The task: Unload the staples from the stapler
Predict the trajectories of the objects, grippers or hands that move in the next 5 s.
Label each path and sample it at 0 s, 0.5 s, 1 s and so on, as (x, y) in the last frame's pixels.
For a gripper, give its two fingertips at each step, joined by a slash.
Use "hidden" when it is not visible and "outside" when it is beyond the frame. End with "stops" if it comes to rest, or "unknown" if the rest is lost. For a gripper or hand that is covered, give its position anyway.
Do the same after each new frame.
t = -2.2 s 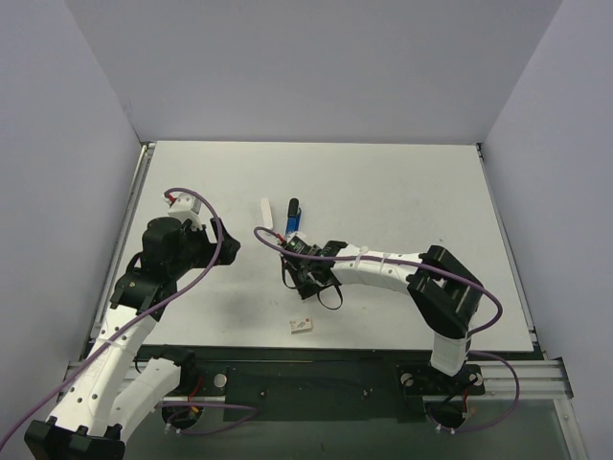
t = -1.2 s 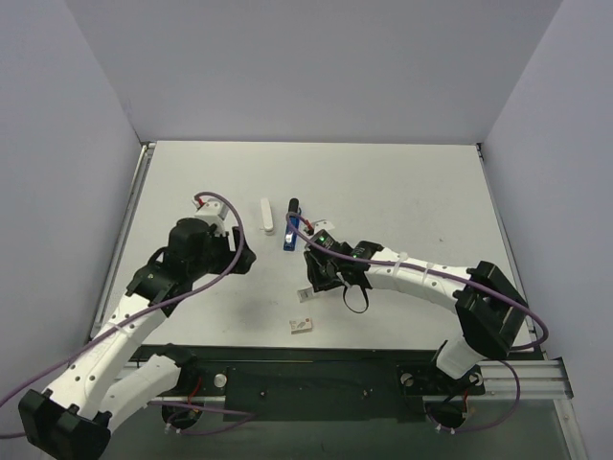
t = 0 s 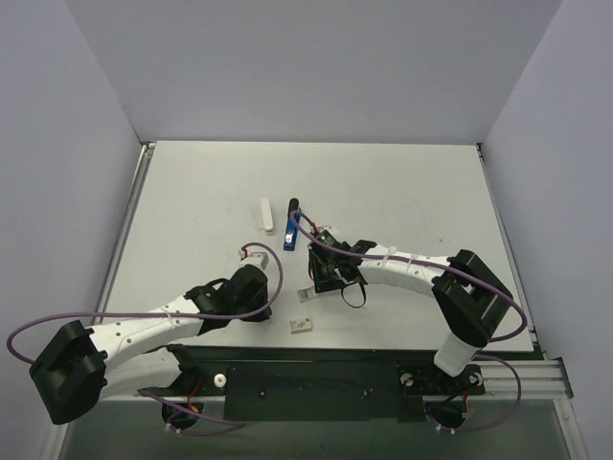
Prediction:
small inner tray of staples: (307, 294) (307, 294) (309, 293) (312, 297) (317, 304) (322, 313) (319, 321) (314, 323) (310, 322) (311, 319) (313, 313)
robot's left gripper: (269, 311)/(269, 311) (276, 314)/(276, 314) (278, 314)/(278, 314) (280, 318)/(280, 318) (281, 323)/(281, 323) (286, 324)/(286, 324) (287, 326)/(287, 326) (288, 327)/(288, 327) stops
robot's right gripper: (317, 289)/(326, 287) (316, 290)/(323, 288) (317, 289)/(319, 289) (320, 296)/(322, 295) (328, 303)/(330, 302) (332, 311)/(335, 311) (331, 318)/(333, 317) (329, 320)/(331, 319) (326, 319)/(329, 318) (326, 316)/(328, 315) (327, 308)/(330, 307)

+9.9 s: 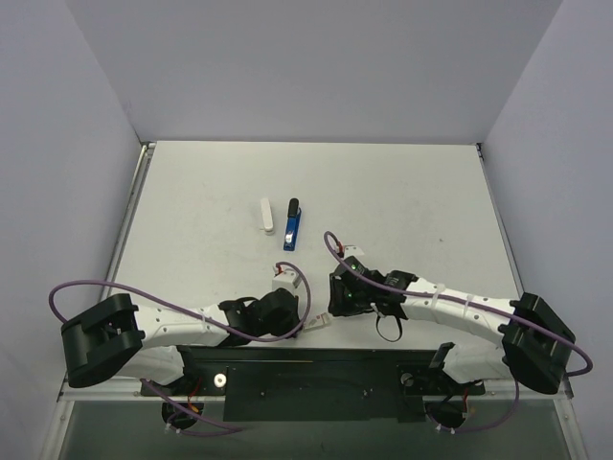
robot's left gripper: (300, 325)/(300, 325) (299, 326)/(299, 326) (299, 327)/(299, 327) (301, 326)/(301, 326) (302, 325)/(302, 325) (302, 317)/(302, 317) (277, 305)/(284, 306) (265, 305)/(282, 308) (265, 306)/(281, 310) (265, 307)/(282, 310) (261, 303)/(283, 308)
robot's right gripper: (330, 309)/(338, 308) (342, 318)/(344, 318) (331, 317)/(333, 317) (323, 321)/(325, 321) (325, 318)/(327, 318) (326, 304)/(345, 302) (308, 321)/(334, 313) (305, 324)/(331, 315) (310, 324)/(326, 318) (309, 323)/(332, 315) (307, 307)/(340, 297)

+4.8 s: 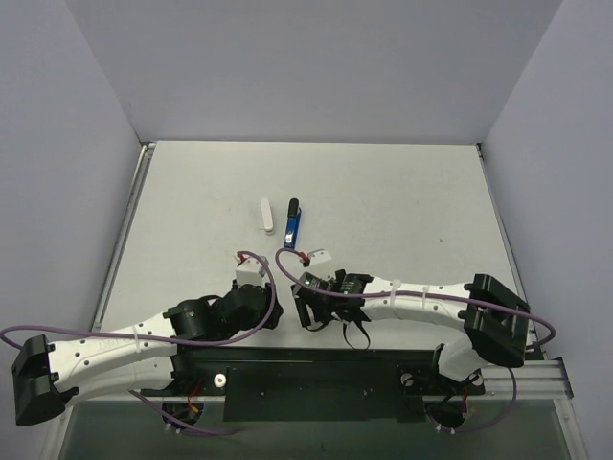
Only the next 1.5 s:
robot's left gripper: (264, 306)/(281, 309) (257, 292)/(285, 297) (257, 271)/(287, 277) (253, 252)/(286, 256)
robot's right gripper: (307, 314)/(336, 304) (323, 283)/(359, 274) (355, 247)/(395, 243) (372, 235)/(414, 232)

